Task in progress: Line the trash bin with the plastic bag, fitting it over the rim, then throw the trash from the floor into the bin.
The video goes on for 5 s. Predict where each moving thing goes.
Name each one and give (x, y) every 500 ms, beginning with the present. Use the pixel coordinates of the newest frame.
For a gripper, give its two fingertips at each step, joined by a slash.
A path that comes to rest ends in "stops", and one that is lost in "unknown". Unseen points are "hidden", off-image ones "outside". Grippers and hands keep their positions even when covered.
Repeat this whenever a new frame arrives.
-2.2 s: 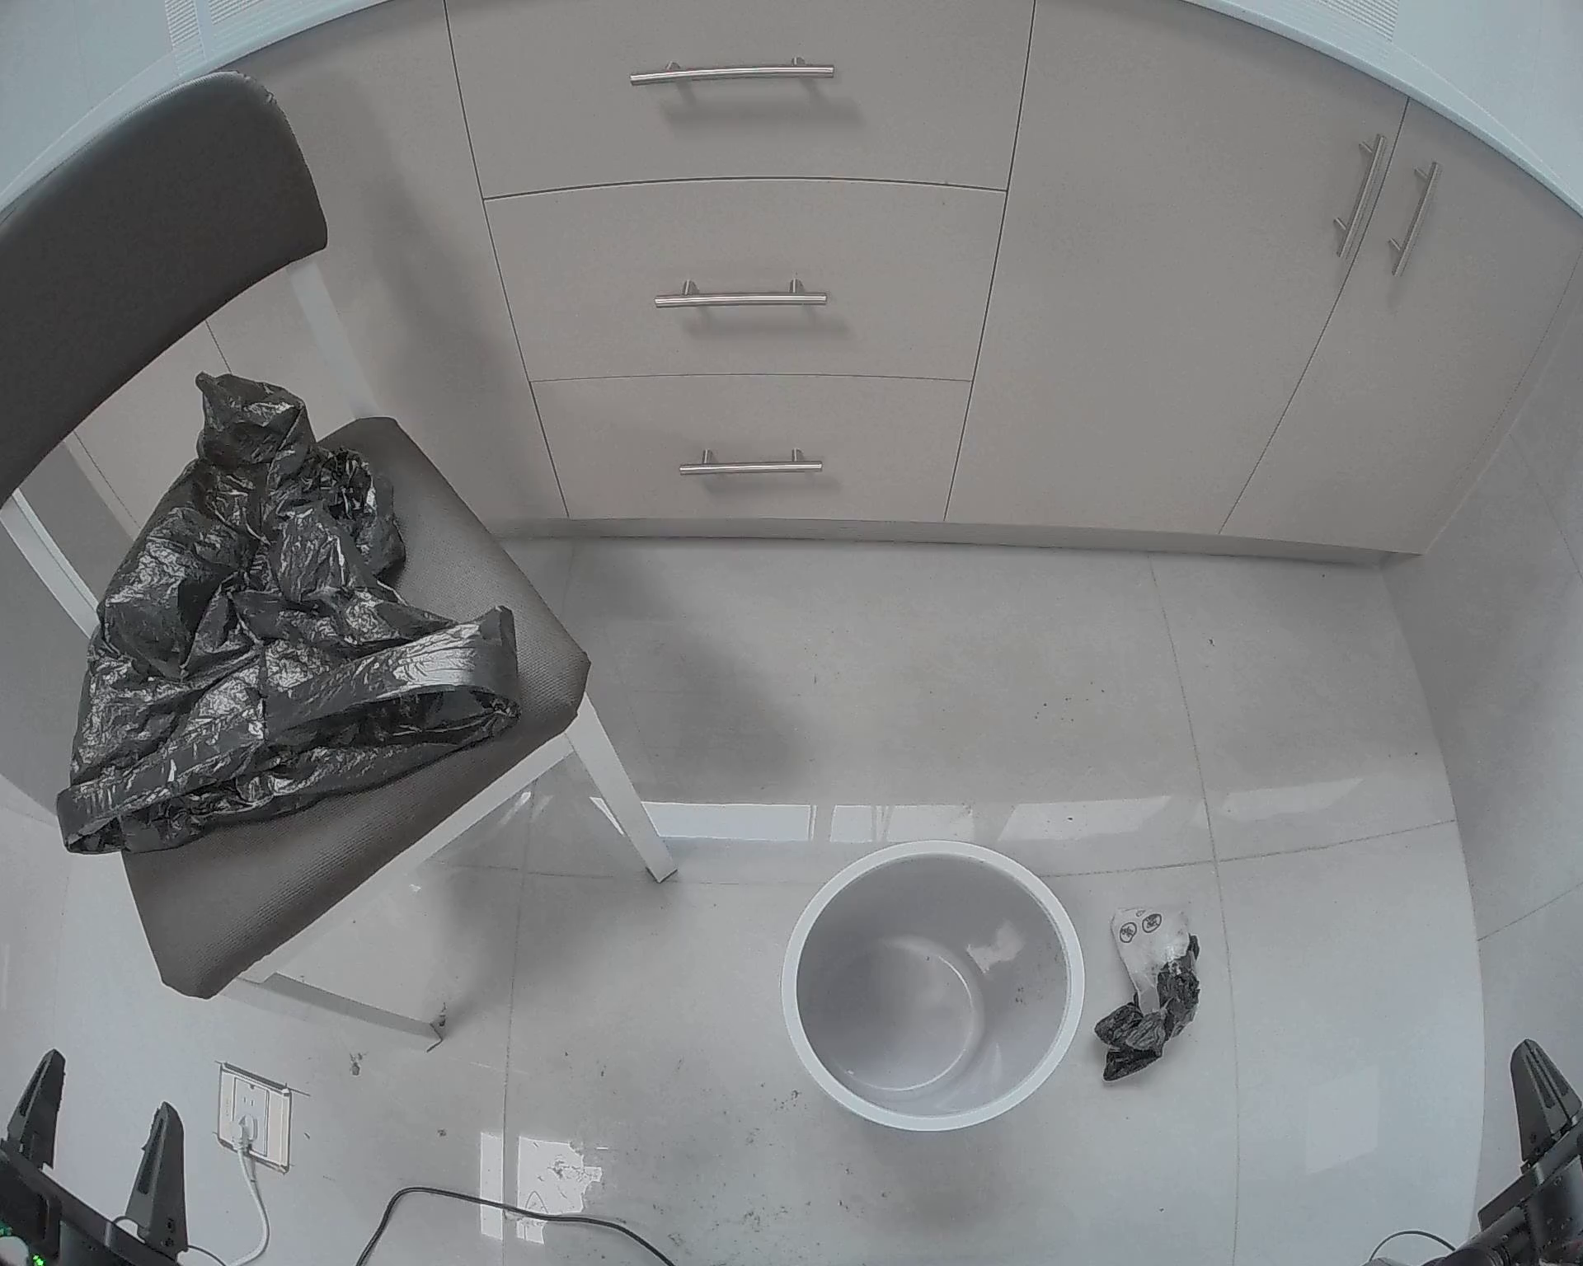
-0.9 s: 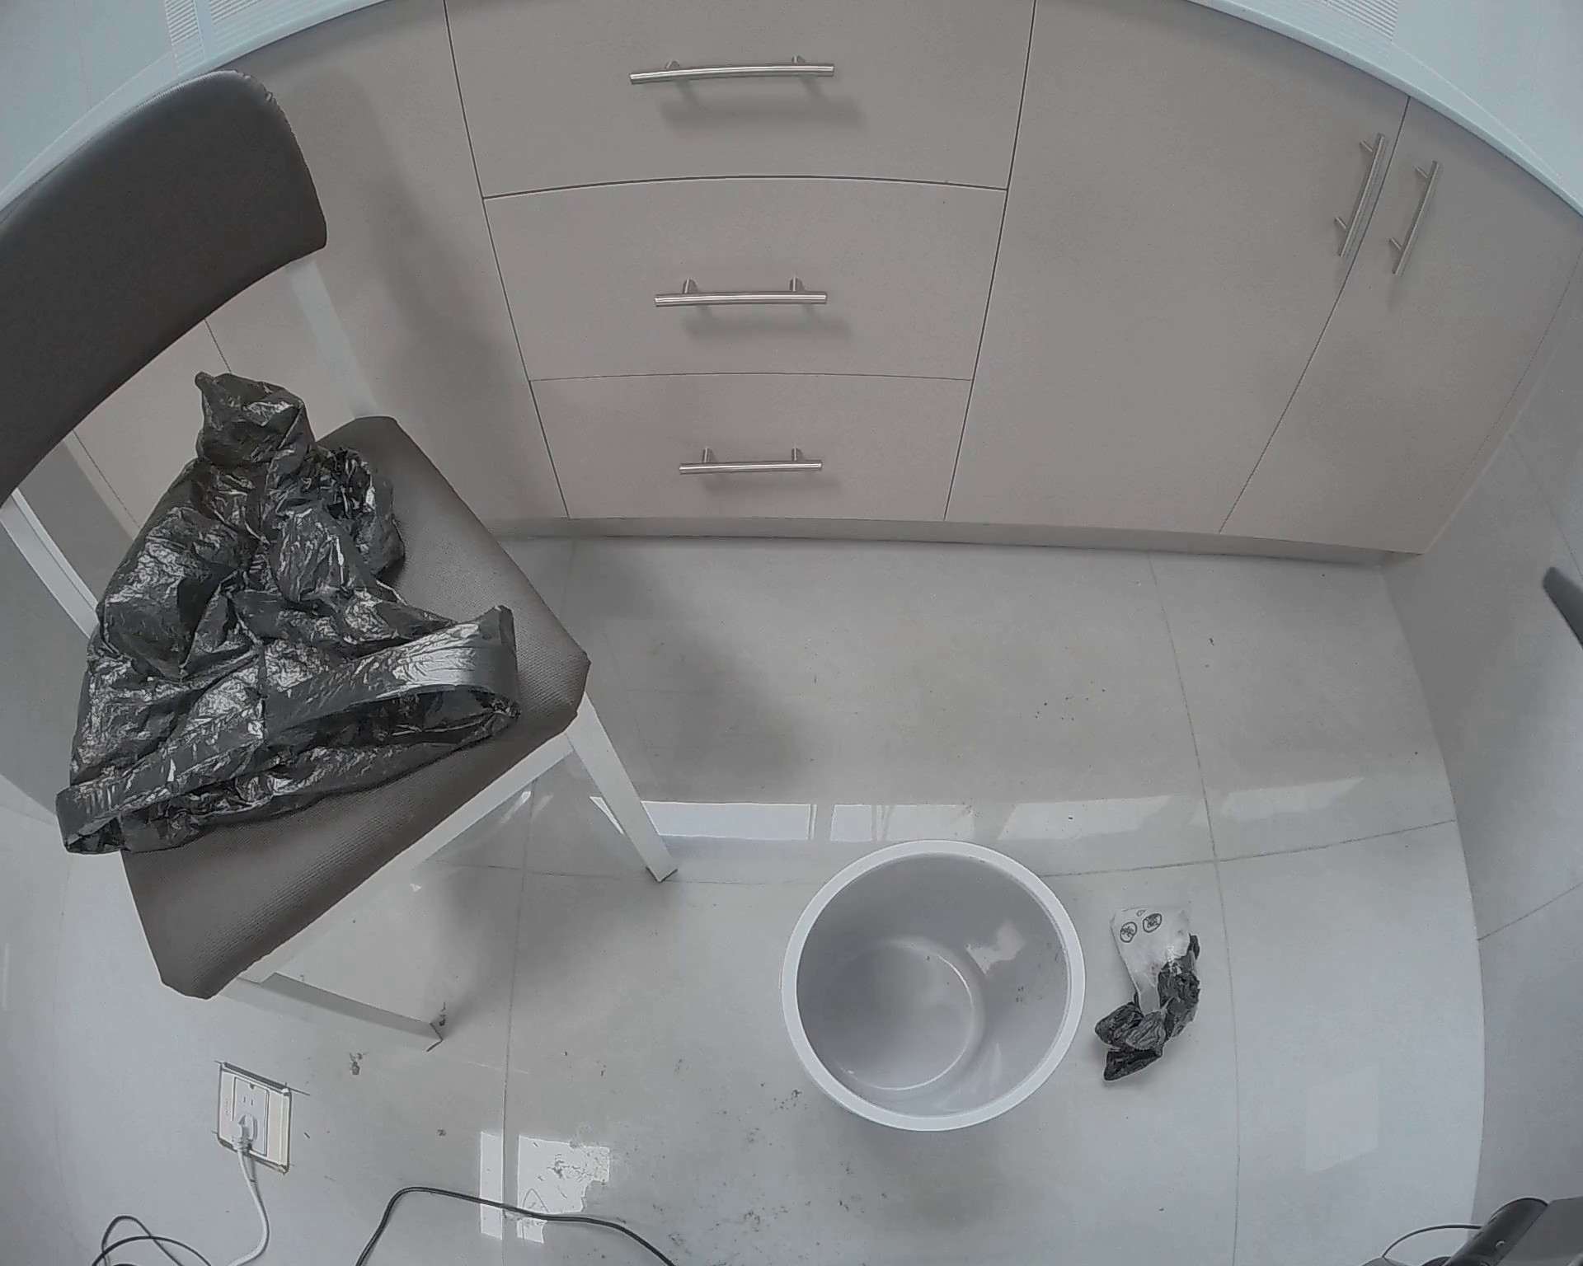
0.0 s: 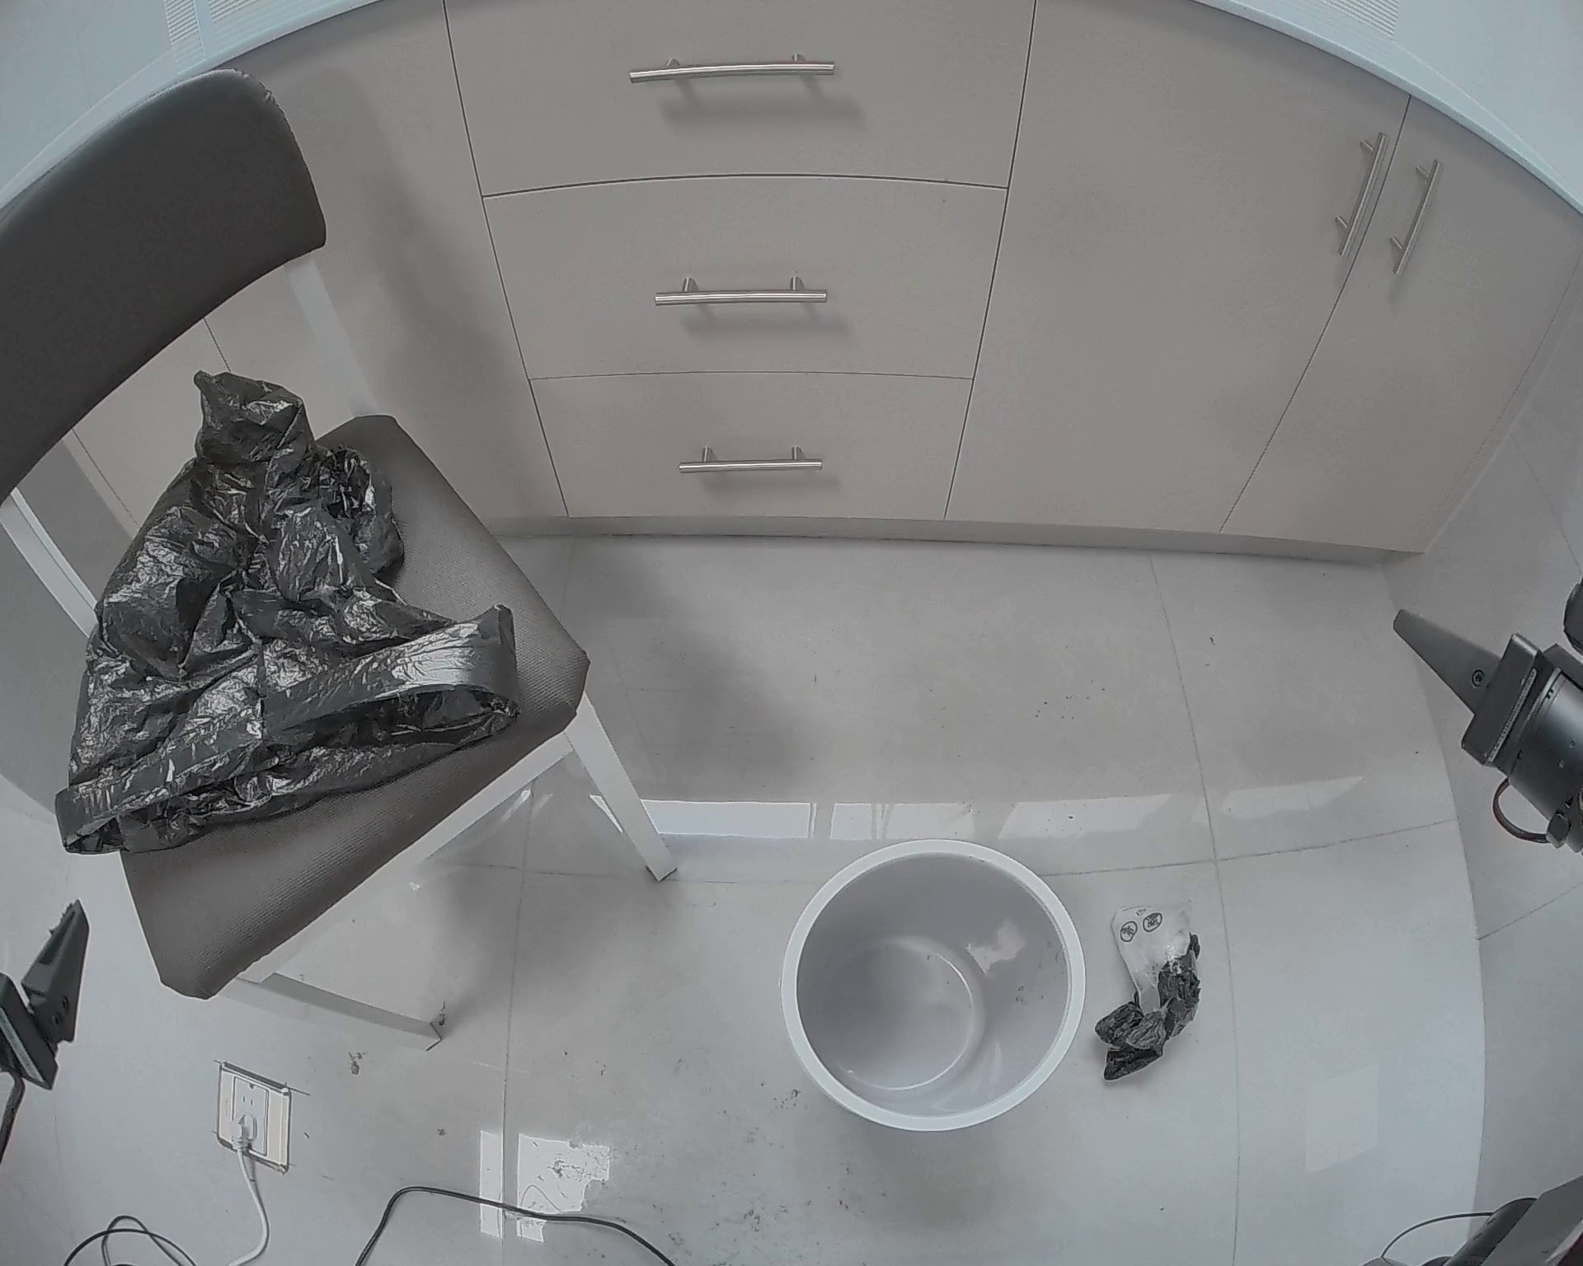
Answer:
black plastic bag: (267, 638) (267, 638) (267, 638) (267, 638) (268, 637) (269, 636) (280, 631) (305, 621) (331, 610) (383, 610) (452, 617)
robot's left gripper: outside/(80, 911) (25, 883)/(149, 957) (10, 805)/(123, 870) (22, 826)/(126, 883) (15, 815)/(113, 857) (35, 787)/(128, 796) (41, 798)/(132, 800) (86, 794)/(90, 794) (133, 768)/(136, 767) (225, 722)/(229, 721) (259, 710)/(262, 709)
robot's right gripper: (1405, 611)/(1407, 613) (1375, 639)/(1378, 641) (1352, 657)/(1355, 658) (1335, 677)/(1338, 678) (1334, 673)/(1337, 673) (1329, 679)/(1332, 680) (1327, 682)/(1331, 683) (1325, 683)/(1328, 684) (1318, 689)/(1321, 690) (1282, 722)/(1286, 722) (1102, 750)/(1196, 729)

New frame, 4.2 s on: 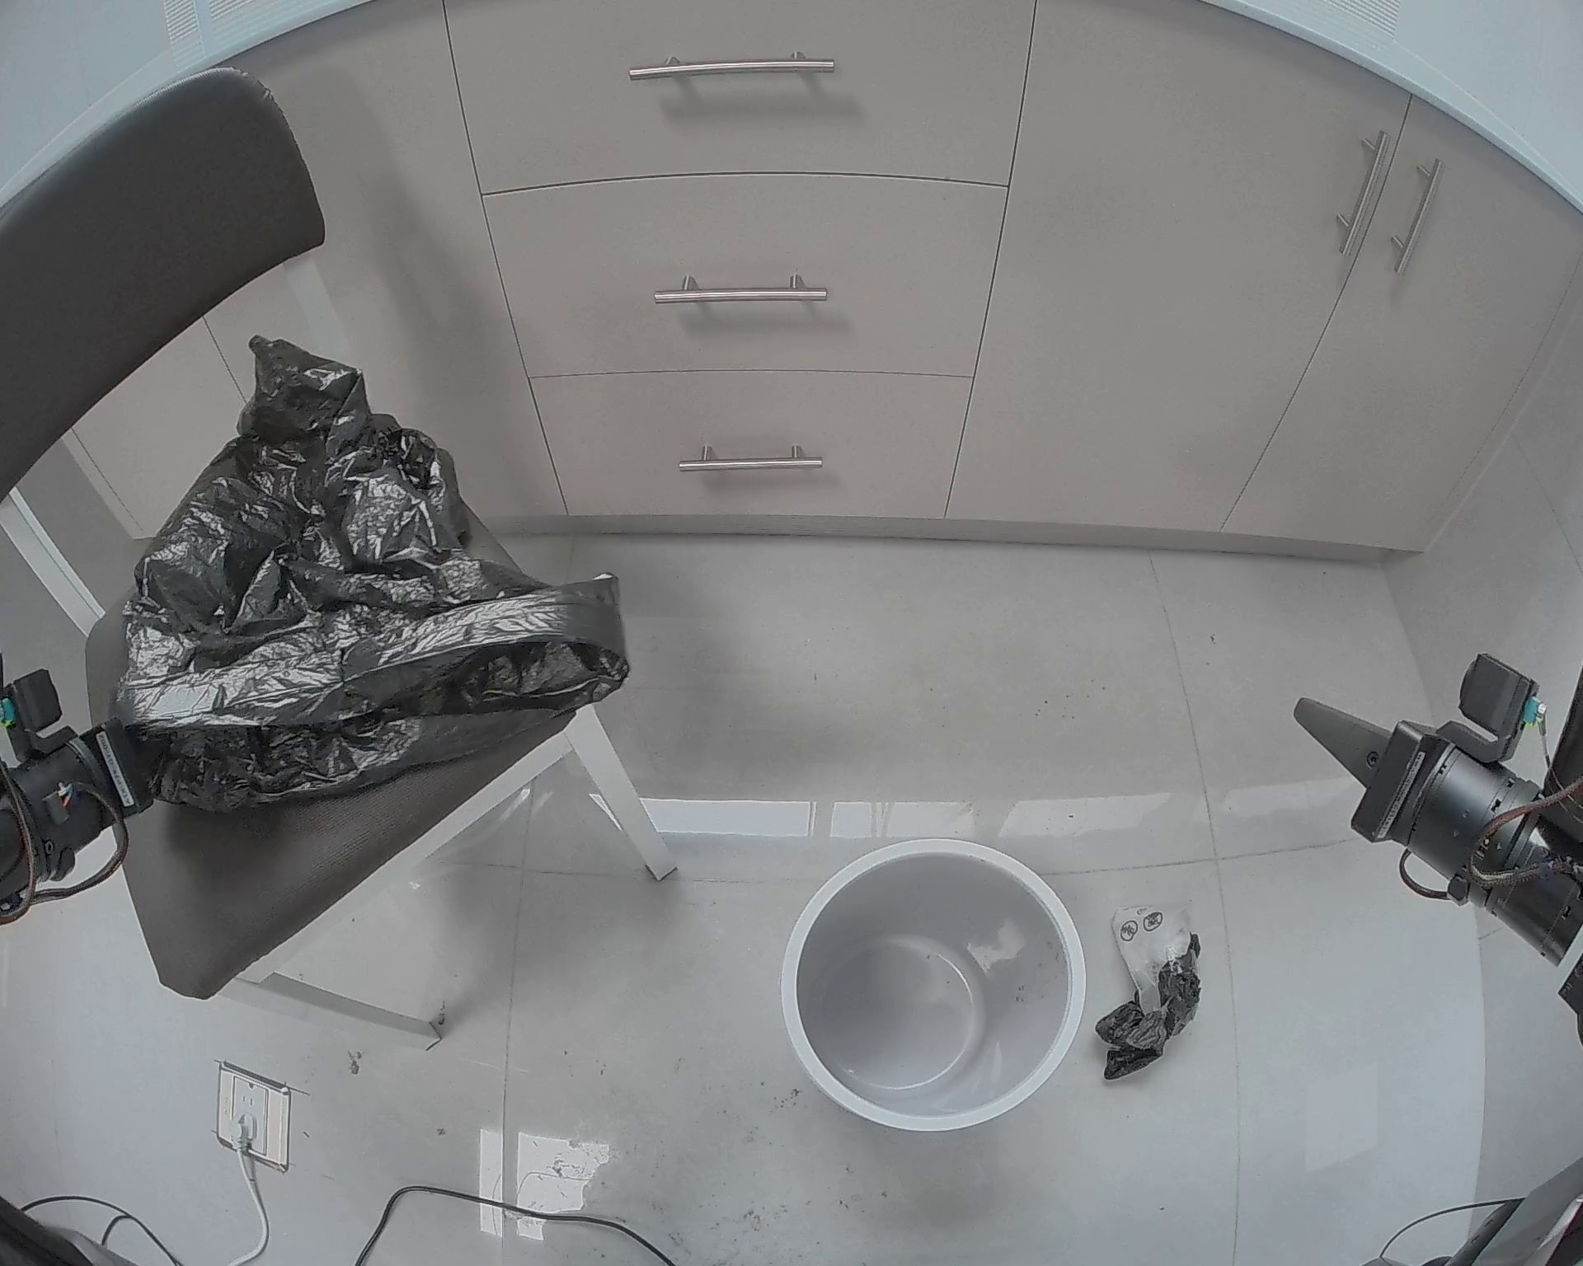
black plastic bag: (341, 606) (410, 613) (479, 620) (526, 612) (558, 592) (621, 583) (616, 574) (603, 576) (615, 585) (650, 596) (735, 608)
robot's left gripper: (162, 738)/(166, 737) (251, 712)/(254, 712) (259, 698)/(262, 697) (266, 547)/(270, 543) (392, 448)/(397, 442) (459, 451)/(466, 445) (468, 454)/(475, 448) (470, 456)/(476, 450) (471, 459)/(477, 453) (468, 479)/(475, 473) (538, 554)/(545, 549)
robot's right gripper: (1305, 699)/(1308, 700) (1244, 756)/(1260, 755) (998, 804)/(1110, 762) (843, 917)/(972, 848) (771, 989)/(911, 901) (691, 919)/(854, 856) (670, 868)/(829, 832) (636, 909)/(791, 867) (707, 840)/(851, 814) (801, 806)/(808, 805) (983, 724)/(990, 723)

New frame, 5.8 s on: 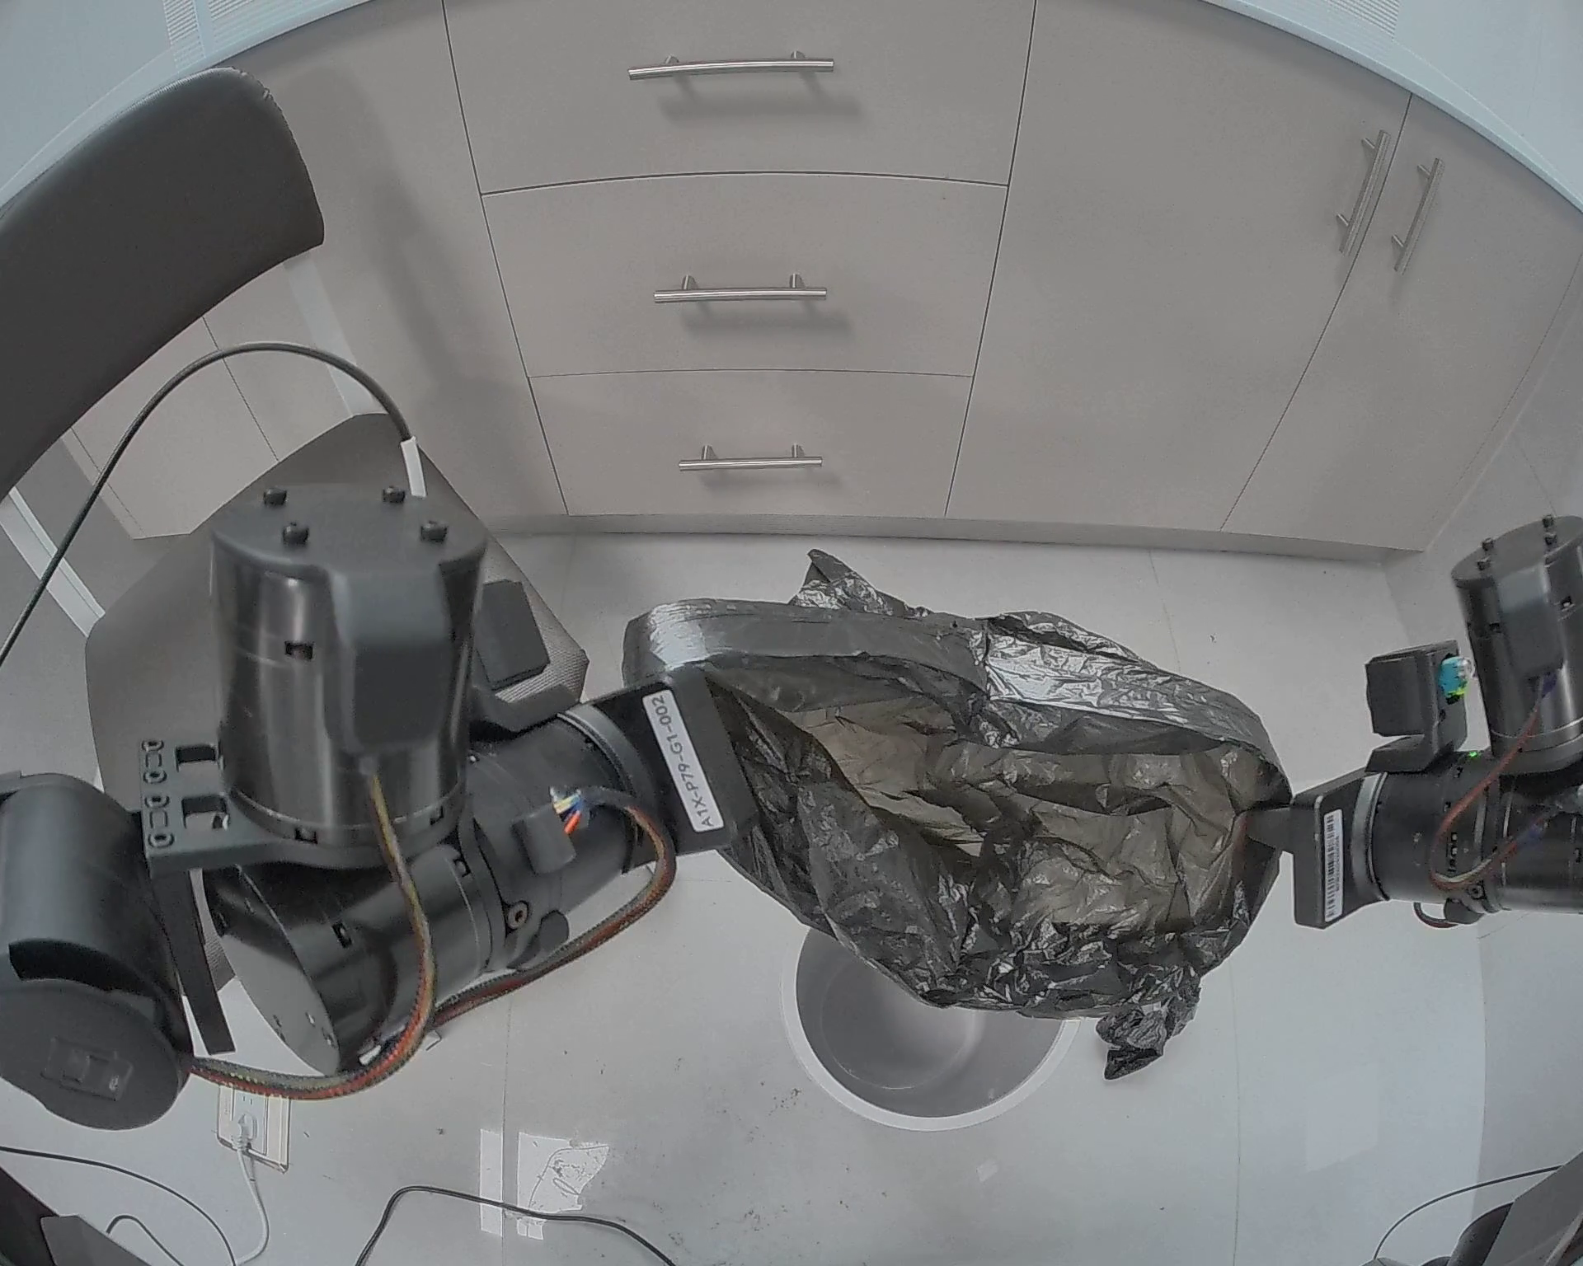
black plastic bag: (974, 796) (977, 878) (980, 959) (997, 1020) (1003, 1008) (1017, 1025) (1014, 1033) (1005, 1039) (1001, 1058) (971, 1052) (925, 1024)
robot's left gripper: (715, 722)/(724, 720) (693, 777)/(701, 774) (683, 850)/(691, 849) (740, 937)/(748, 937) (773, 969)/(781, 969) (792, 991)/(799, 990) (811, 1017)/(818, 1017) (824, 1015)/(831, 1014) (810, 1075)/(817, 1076) (794, 1130)/(800, 1130) (801, 1140)/(807, 1140)
robot's right gripper: (1254, 811)/(1260, 808) (1270, 897)/(1275, 894) (1276, 999)/(1279, 997) (1263, 1091)/(1266, 1088) (1269, 1050)/(1270, 1049) (1269, 1078)/(1270, 1077) (1251, 1079)/(1252, 1078) (1207, 1069)/(1209, 1068) (1213, 1129)/(1214, 1129) (1210, 1180)/(1211, 1180) (1209, 1131)/(1210, 1131)

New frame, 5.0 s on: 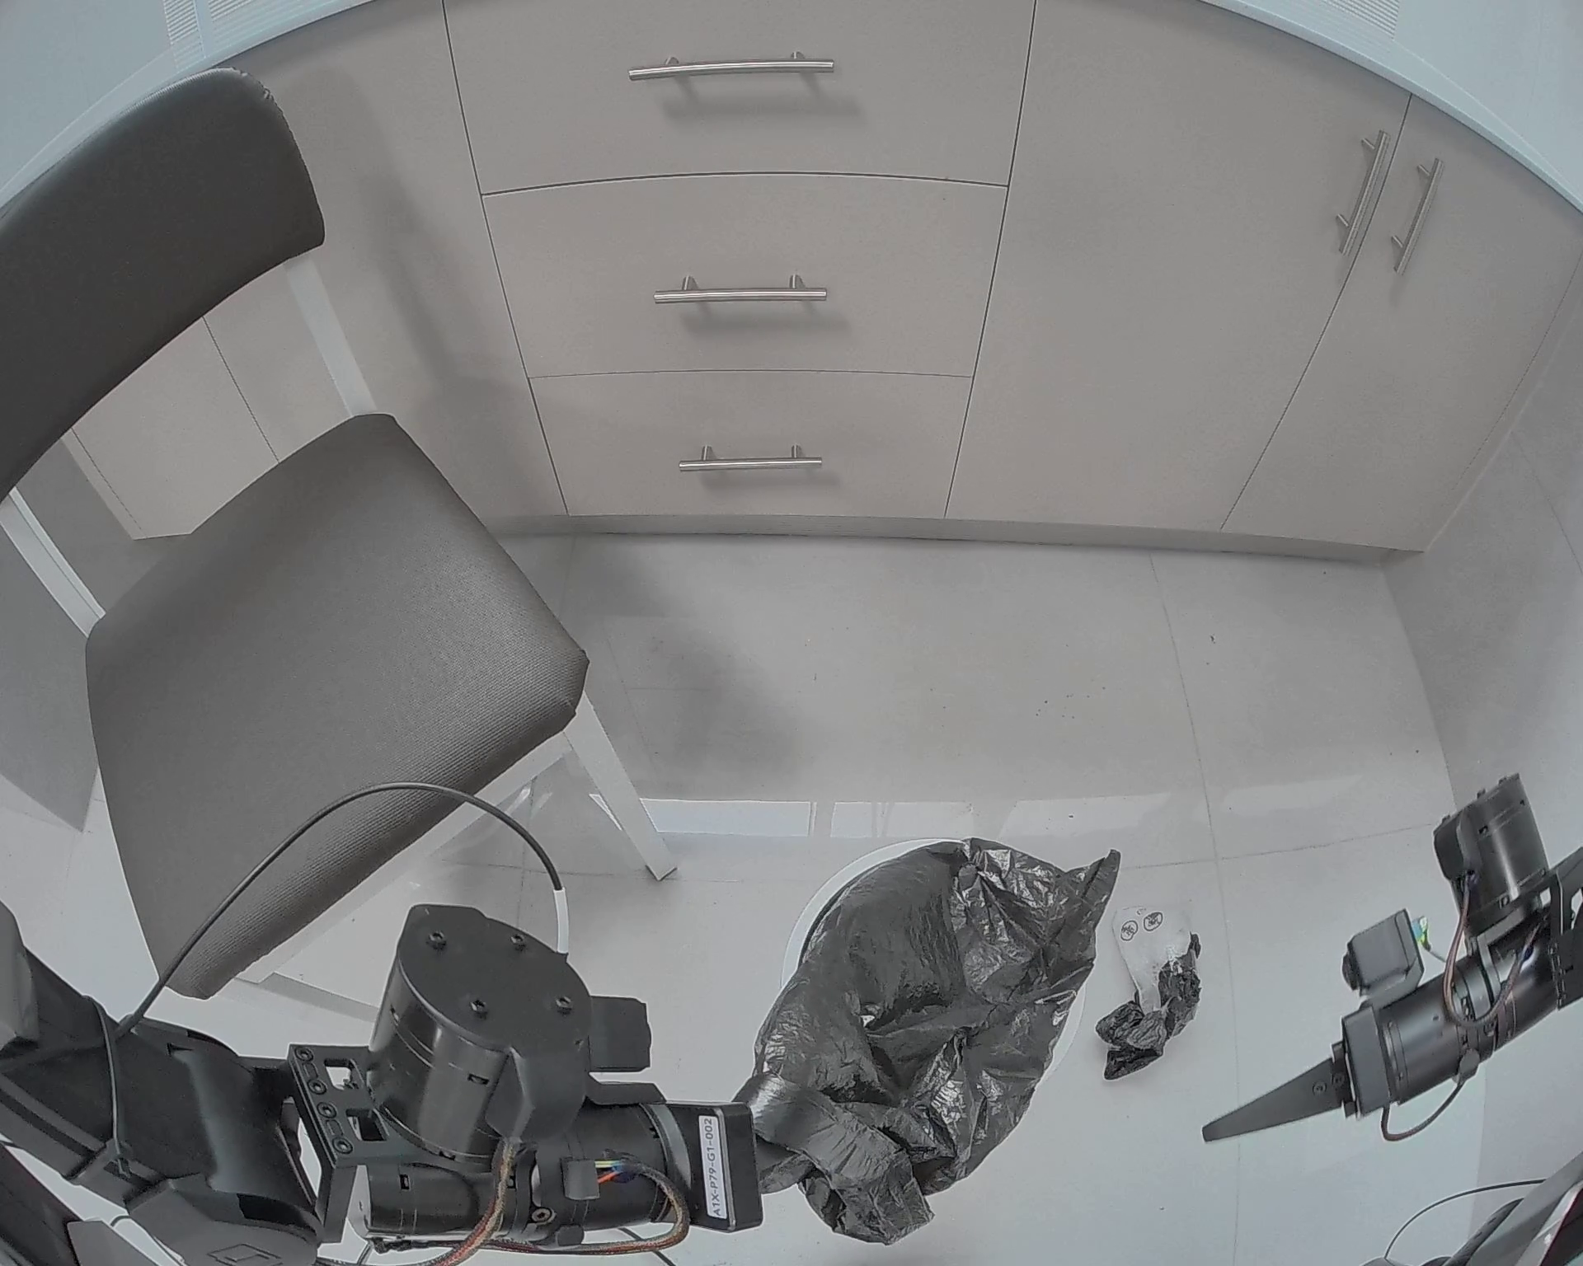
black plastic bag: (925, 1024) (922, 1024) (919, 1025) (907, 1032) (884, 1042) (890, 1038) (886, 1040) stops
robot's left gripper: (801, 1140)/(807, 1140) (810, 1127)/(817, 1128) (809, 1120)/(816, 1120) (810, 1101)/(817, 1100) (813, 1073)/(819, 1072) (832, 1048)/(838, 1047) (835, 1044)/(841, 1042) (835, 1027)/(841, 1025) (825, 1016)/(831, 1014) (828, 1004)/(834, 1002) (826, 999)/(832, 997)
robot's right gripper: (1209, 1131)/(1210, 1131) (1174, 856)/(1177, 858) (1044, 824)/(1048, 827) (1002, 890)/(1006, 892) (964, 893)/(968, 894) (967, 879)/(972, 881) (972, 902)/(976, 903) (963, 923)/(967, 924) (977, 916)/(982, 917) (975, 1016)/(982, 1015) (889, 1235)/(1039, 1187)

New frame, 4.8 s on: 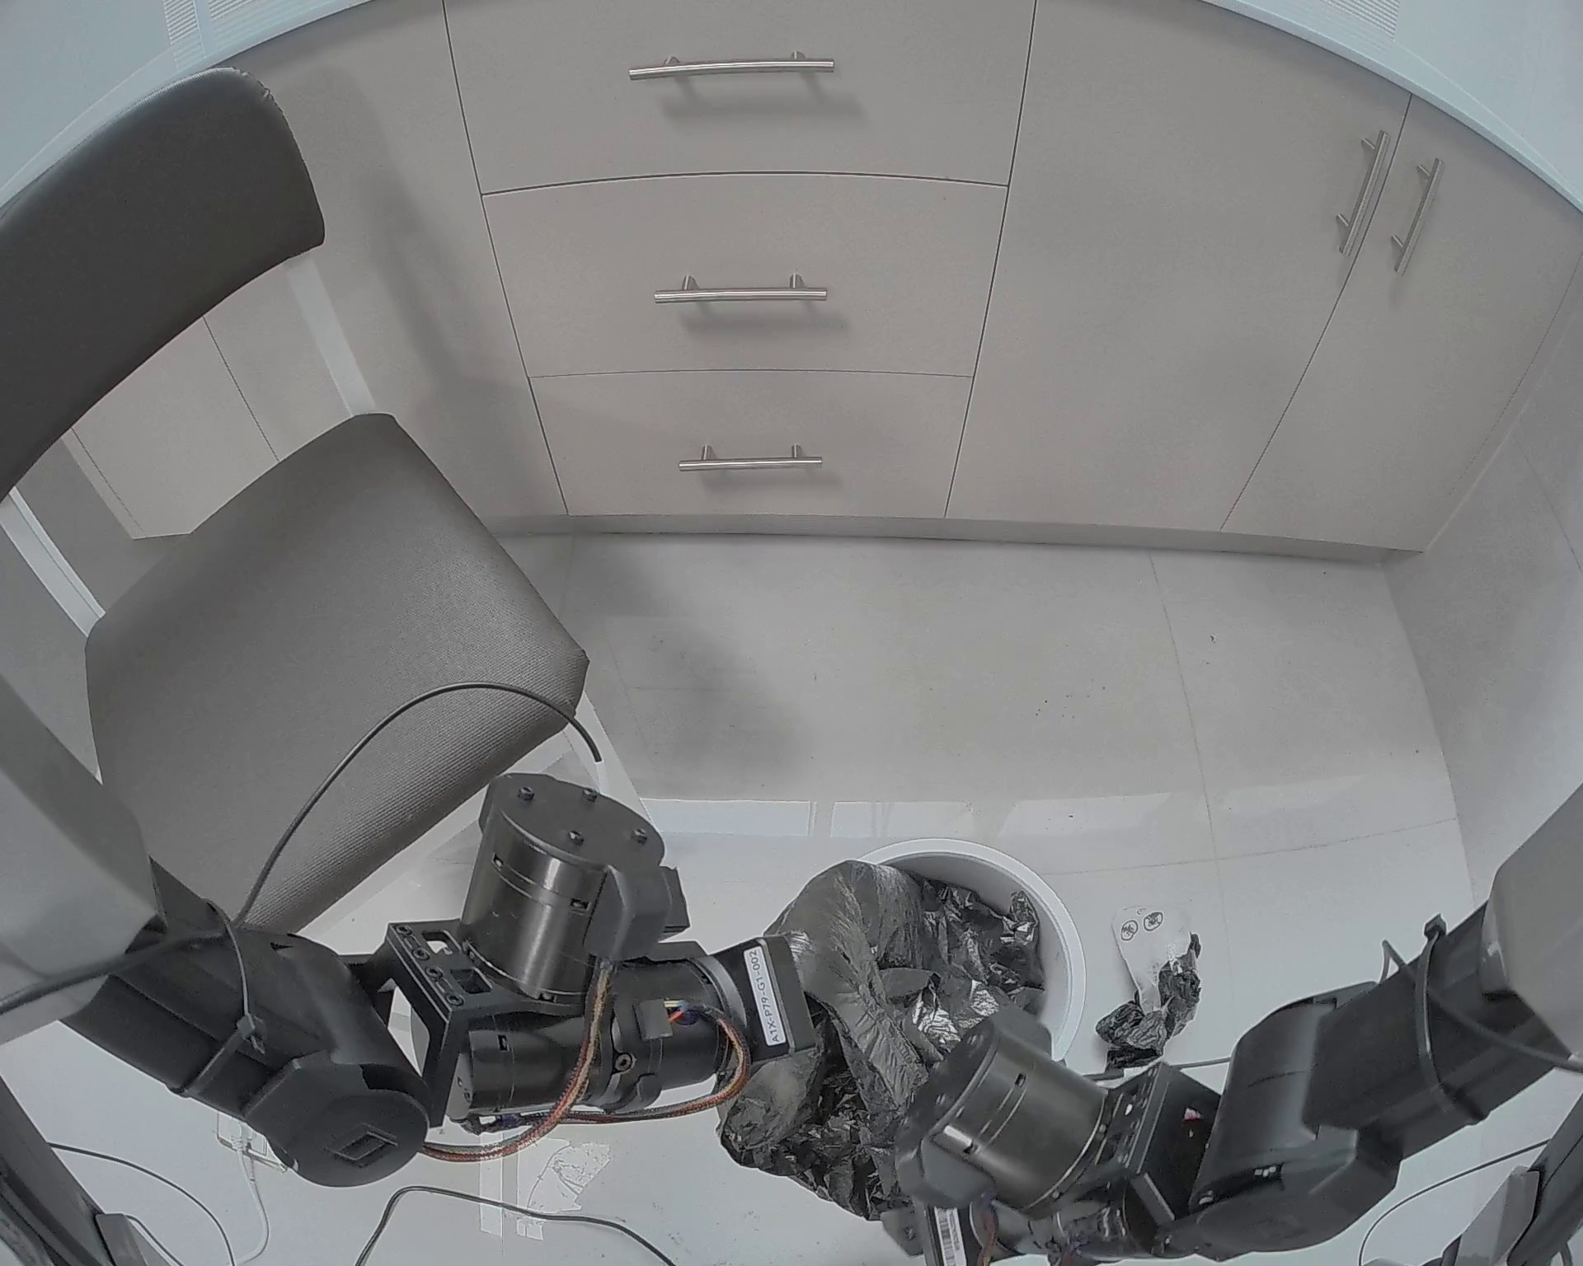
black plastic bag: (878, 1034) (878, 1034) (878, 1031) (883, 1034) (893, 1038) (924, 1035) (953, 1027) (973, 1000) (966, 996) stops
robot's left gripper: (827, 1000)/(833, 998) (825, 997)/(831, 996) (823, 994)/(829, 992) (828, 989)/(834, 987) (830, 986)/(836, 984) (841, 983)/(848, 983) (840, 994)/(846, 995) (846, 1004)/(852, 1005) (830, 1055)/(836, 1056) (835, 1051)/(841, 1052) (814, 1033)/(820, 1034)
robot's right gripper: (892, 1210)/(1022, 1175) (880, 1167)/(1027, 1129) (841, 1090)/(985, 1056) (892, 1098)/(1030, 1056) (950, 1100)/(1087, 1051) (1032, 1029)/(1168, 984) (1024, 956)/(1155, 928) (1016, 873)/(1139, 868) (992, 831)/(1111, 832) (987, 805)/(1100, 813) (978, 812)/(1090, 818)

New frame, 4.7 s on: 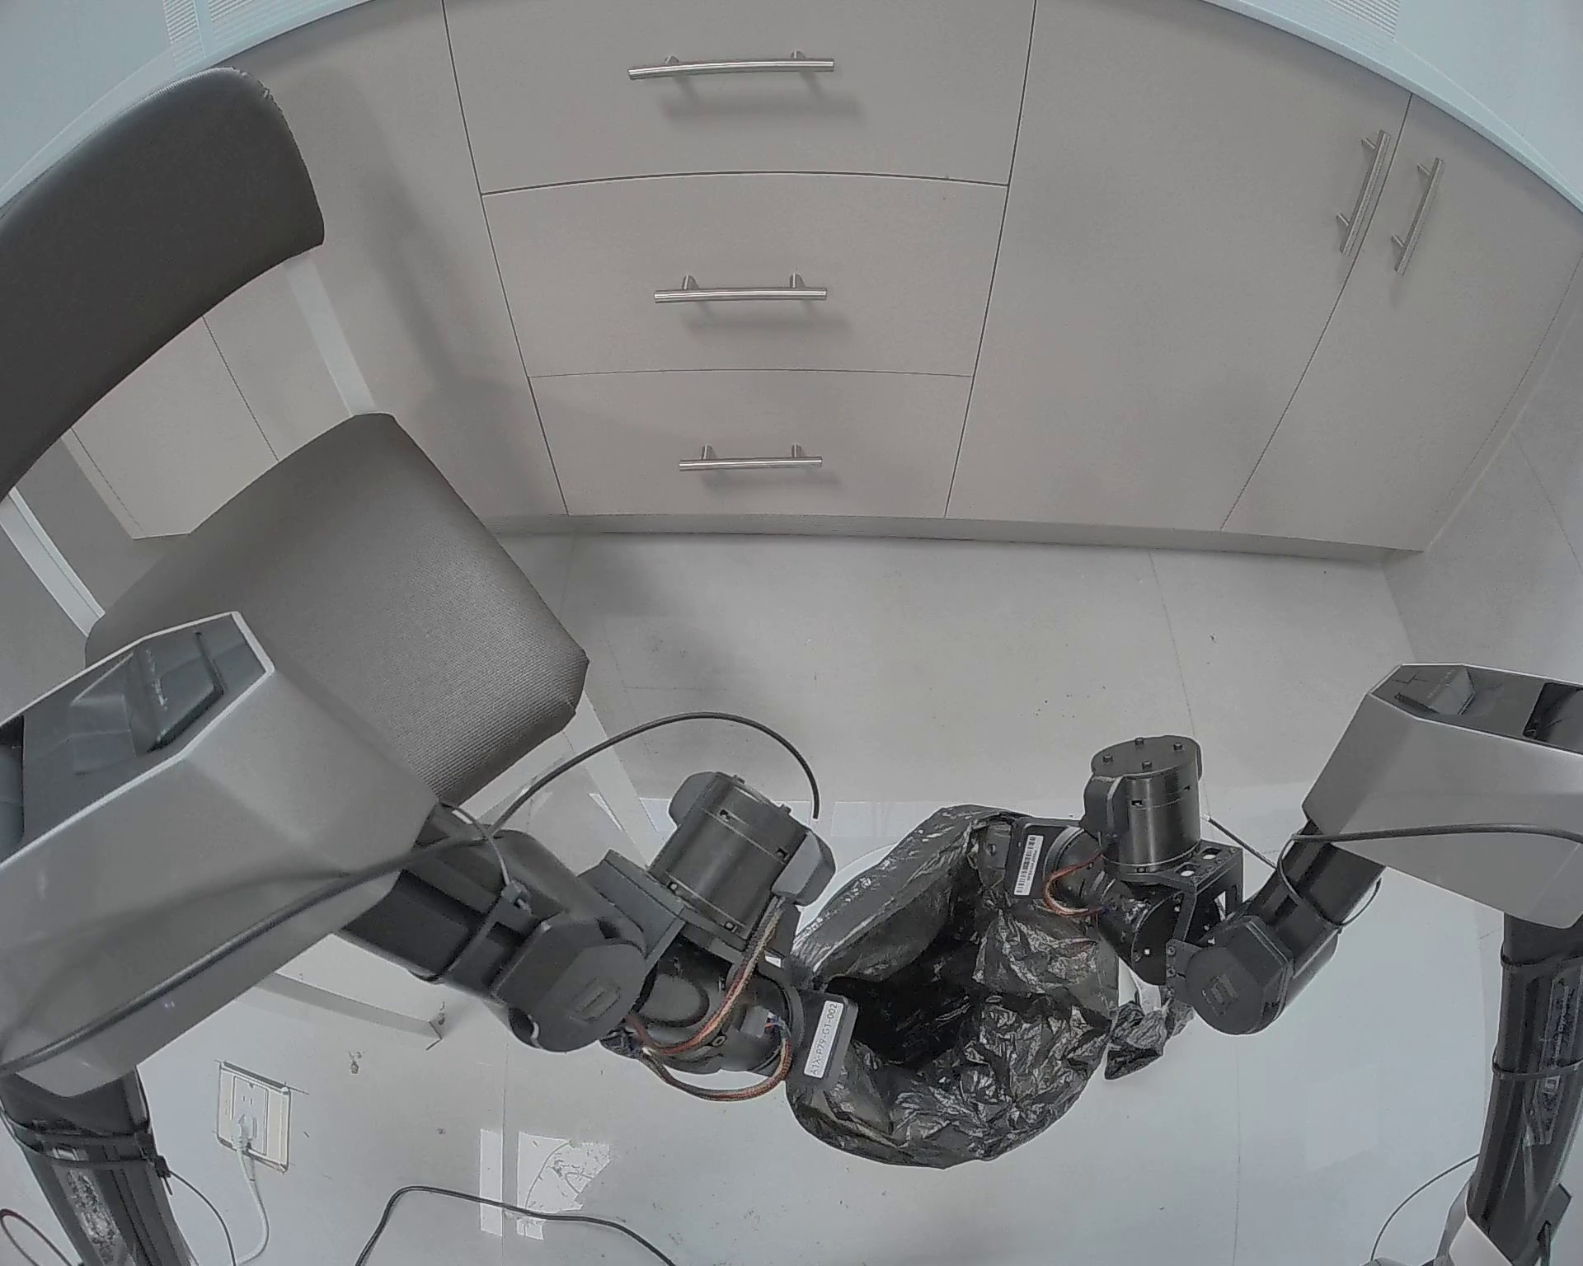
black plastic bag: (960, 989) (957, 984) (955, 979) (955, 977) (952, 967) (950, 969) (950, 975) (947, 979) (947, 970) stops
robot's left gripper: (816, 1051)/(822, 1052) (801, 1029)/(807, 1030) (789, 1017)/(795, 1019) (726, 986)/(859, 1020) (694, 928)/(832, 937) (670, 944)/(802, 955) (647, 930)/(776, 937) stops
robot's right gripper: (986, 811)/(1099, 819) (974, 789)/(1085, 797) (973, 807)/(1082, 813) (972, 805)/(1082, 811) (969, 787)/(1078, 797) (962, 800)/(1068, 807) (965, 815)/(1071, 820) (968, 844)/(1072, 839) (963, 855)/(1067, 842) (957, 835)/(1058, 826) (963, 820)/(1064, 814)

